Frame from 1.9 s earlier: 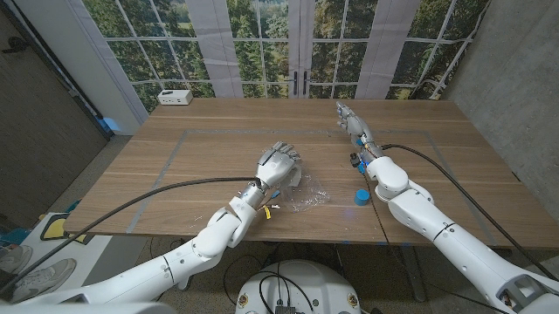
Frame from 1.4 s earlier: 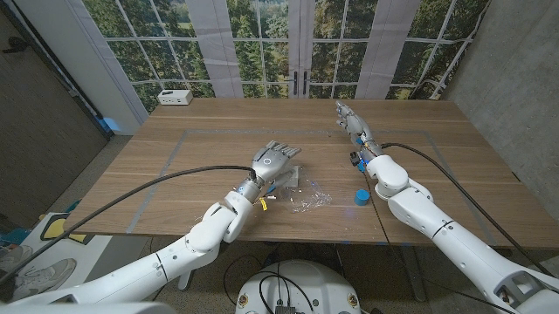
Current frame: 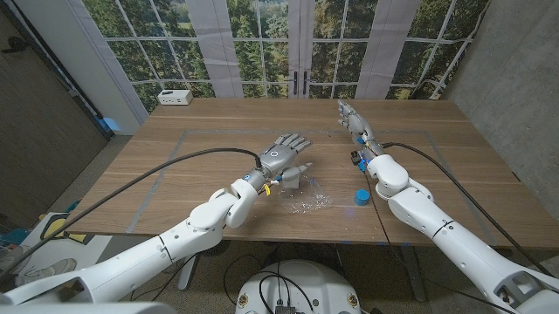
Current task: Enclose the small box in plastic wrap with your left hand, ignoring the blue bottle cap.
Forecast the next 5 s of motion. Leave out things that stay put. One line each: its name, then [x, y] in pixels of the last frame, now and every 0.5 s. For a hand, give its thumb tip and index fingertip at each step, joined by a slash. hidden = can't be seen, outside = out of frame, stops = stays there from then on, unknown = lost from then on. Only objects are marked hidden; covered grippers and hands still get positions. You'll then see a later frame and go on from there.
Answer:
left robot hand: [312, 163]/[311, 143] [315, 178]/[315, 154] [317, 187]/[316, 162] [318, 189]/[315, 164] [305, 180]/[301, 153] [288, 169]/[283, 139] [271, 158]/[266, 125] [262, 158]/[258, 125] [259, 159]/[257, 128] [260, 157]/[259, 131] [261, 156]/[261, 134]

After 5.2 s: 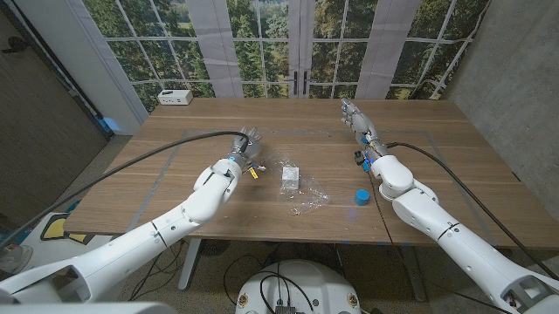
small white box: [290, 179] [290, 179] [291, 178] [292, 177] [293, 176] [295, 175] [298, 180] [299, 181] stops
left robot hand: [261, 155]/[262, 135] [266, 155]/[267, 140] [271, 156]/[274, 138] [277, 153]/[280, 134] [286, 153]/[291, 134] [297, 155]/[304, 135] [300, 166]/[307, 146] [301, 172]/[304, 155] [308, 174]/[302, 160] [306, 170]/[309, 157] [310, 162]/[311, 143]

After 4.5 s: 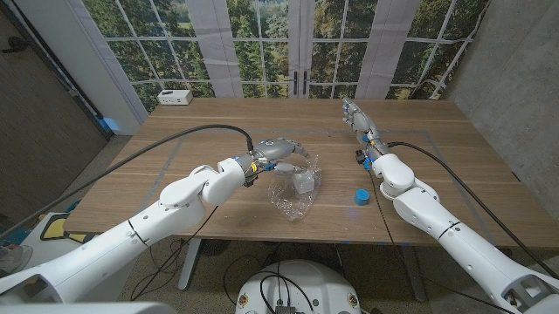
left robot hand: [306, 170]/[309, 157] [310, 162]/[311, 143] [311, 171]/[316, 149] [315, 182]/[320, 159] [315, 189]/[317, 166] [317, 189]/[320, 165] [319, 185]/[328, 159] [322, 187]/[330, 173] [320, 191]/[331, 179] [300, 196]/[320, 181] [293, 208]/[315, 175]

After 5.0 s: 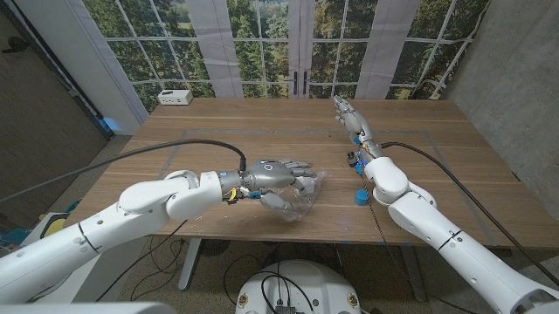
clear plastic wrap: [298, 192] [298, 192] [298, 192] [298, 192] [299, 192] [299, 191] [301, 190] [303, 186] [306, 182] stops
left robot hand: [293, 208]/[315, 175] [283, 215]/[314, 182] [282, 217]/[314, 184] [282, 219]/[314, 187] [283, 219]/[314, 189] [284, 216]/[314, 191] [285, 210]/[312, 187] [289, 196]/[311, 175] [296, 176]/[310, 158] [301, 167]/[312, 148] [307, 162]/[317, 145]

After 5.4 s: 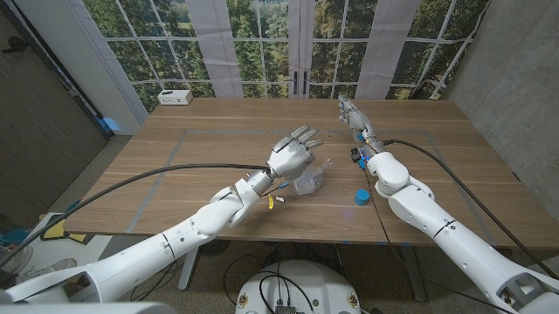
left robot hand: [313, 159]/[321, 142] [316, 167]/[328, 152] [314, 178]/[333, 159] [309, 176]/[332, 155] [321, 158]/[327, 144] [325, 174]/[331, 155] [329, 187]/[334, 165] [331, 197]/[335, 173] [331, 198]/[333, 174] [328, 193]/[331, 168] [325, 185]/[326, 159]

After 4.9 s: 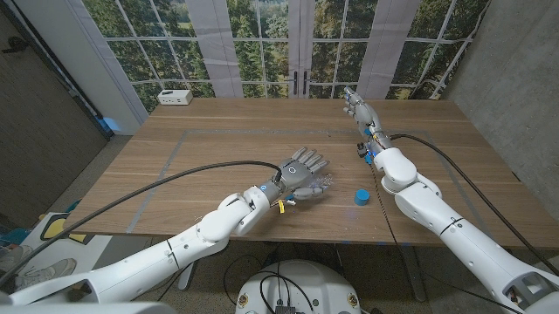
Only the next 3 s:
left robot hand: [326, 189]/[328, 162] [320, 169]/[318, 146] [313, 149]/[307, 130] [299, 134]/[291, 119] [283, 125]/[275, 113] [268, 117]/[265, 106] [259, 110]/[260, 99]

